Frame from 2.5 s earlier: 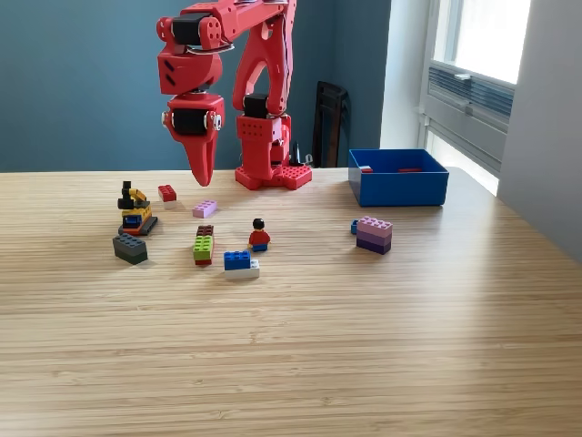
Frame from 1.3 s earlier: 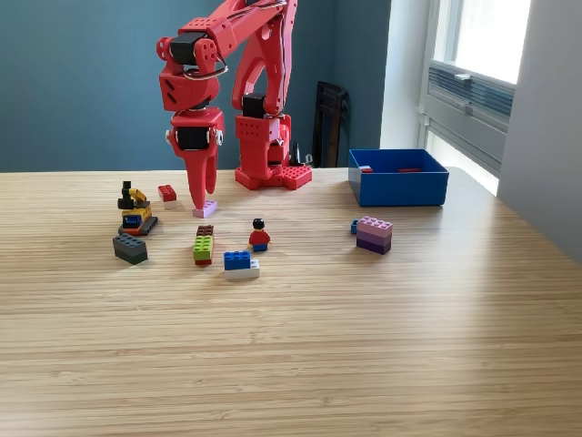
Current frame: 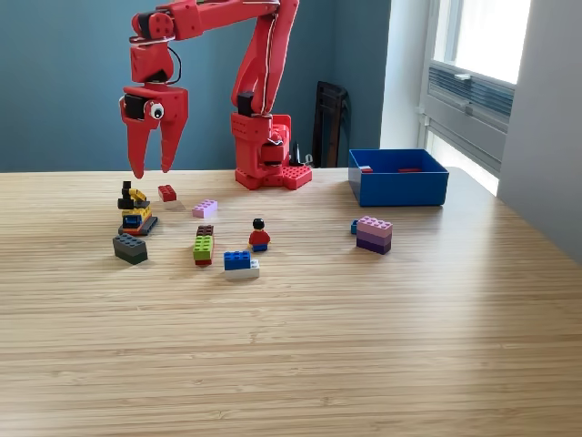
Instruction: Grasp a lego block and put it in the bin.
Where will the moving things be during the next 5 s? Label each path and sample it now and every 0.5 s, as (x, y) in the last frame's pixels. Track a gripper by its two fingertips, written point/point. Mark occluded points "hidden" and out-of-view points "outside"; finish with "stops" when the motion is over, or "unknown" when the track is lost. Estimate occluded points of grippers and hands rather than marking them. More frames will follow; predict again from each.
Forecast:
red and white lego stack: (167, 197) (167, 197) (175, 196) (188, 191) (202, 146) (310, 134) (372, 132) (377, 161) hidden hidden hidden
gripper: (162, 175)/(143, 178) (181, 191)/(165, 197) (180, 200)/(166, 204) (186, 202)/(181, 204) (195, 149)/(190, 151) (313, 143)/(314, 145) (372, 138)/(378, 140) (373, 166)/(378, 169) (386, 157)/(407, 167) (399, 155)/(399, 155) (329, 171)/(329, 171)

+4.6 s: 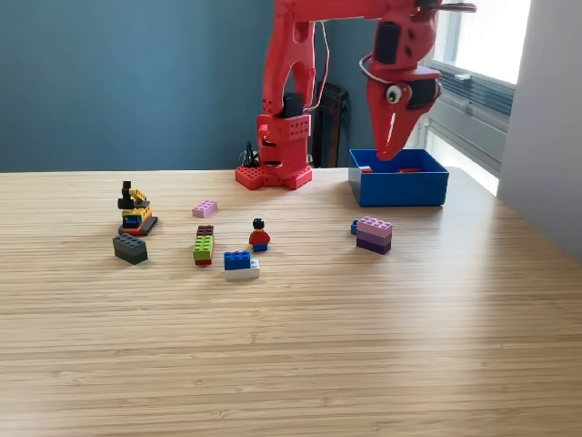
pink and purple lego stack: (374, 235) (374, 235) (374, 235) (374, 235) (374, 235) (374, 235) (374, 235) (376, 234) (381, 229) (401, 184) (411, 144)
gripper: (385, 161)/(385, 161) (328, 172)/(328, 172) (326, 173)/(326, 173) (297, 178)/(297, 178) (324, 182)/(334, 189) (384, 191)/(392, 200) (378, 210)/(379, 218) (368, 240)/(367, 251) (369, 240)/(369, 244) (380, 202)/(382, 206) (407, 150)/(413, 152)

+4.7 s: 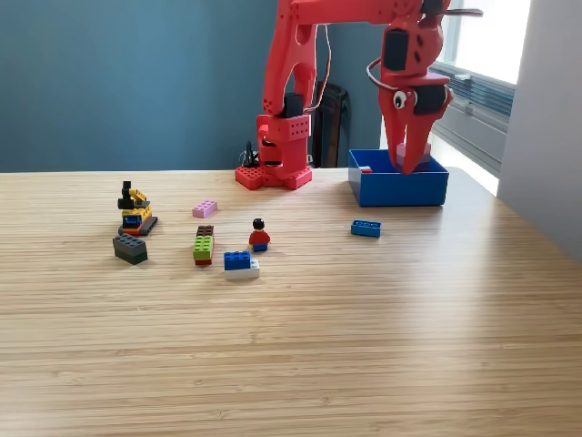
pink and purple lego stack: (414, 157) (409, 136) (412, 156) (414, 165) stops
gripper: (398, 172)/(403, 174) (402, 149)/(409, 150) (395, 149)/(425, 158) (388, 157)/(406, 165) (363, 165)/(378, 173) (346, 176)/(358, 183) (284, 201)/(291, 216) (268, 211)/(280, 227) (263, 223)/(276, 238) (253, 229)/(265, 242) (253, 231)/(265, 243)

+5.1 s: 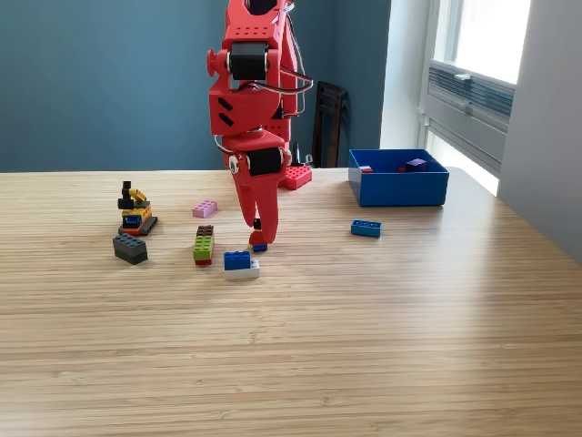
red and blue lego minifigure: (259, 236) (259, 236) (259, 236) hidden hidden (385, 135) (392, 129) hidden hidden hidden hidden
gripper: (253, 231)/(265, 243) (253, 234)/(264, 247) (253, 246)/(261, 257) (253, 246)/(255, 250) (271, 217)/(272, 221) (349, 164)/(353, 167) (392, 139)/(398, 140) (387, 139)/(405, 143) (390, 142)/(423, 149) (356, 154)/(383, 163) (344, 176)/(368, 184)

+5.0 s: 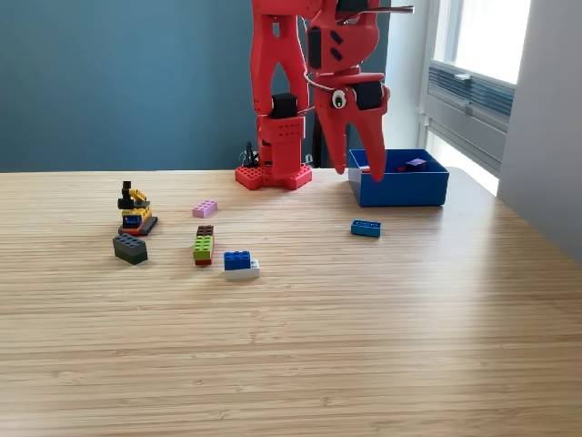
yellow lego excavator: (135, 211) (135, 211) (135, 211) (135, 211) (135, 211) (136, 211) (139, 211) (141, 210) (148, 200) (173, 181) (262, 169)
gripper: (344, 176)/(368, 184) (281, 193)/(289, 200) (210, 195)/(187, 201) (183, 198)/(149, 205) (175, 200)/(132, 205) (165, 211)/(122, 213) (160, 218)/(120, 218) (161, 229)/(123, 232) (165, 224)/(145, 226) (188, 196)/(169, 202) (297, 187)/(289, 197)

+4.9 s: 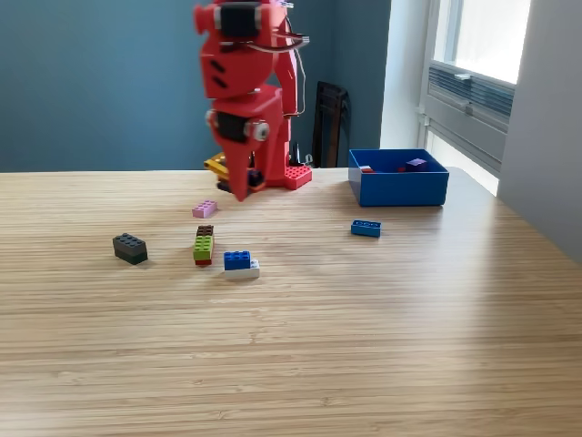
yellow lego excavator: (235, 172) (373, 156) (404, 134) (417, 149) (417, 173) stops
gripper: (262, 188)/(249, 197) (378, 168)/(385, 177) (407, 143)/(424, 148) (406, 136)/(424, 140) (409, 134)/(445, 142) (415, 139)/(415, 139) (378, 152)/(378, 152) (376, 153)/(376, 153) (350, 176)/(350, 176) (243, 191)/(243, 191) (174, 204)/(174, 204)

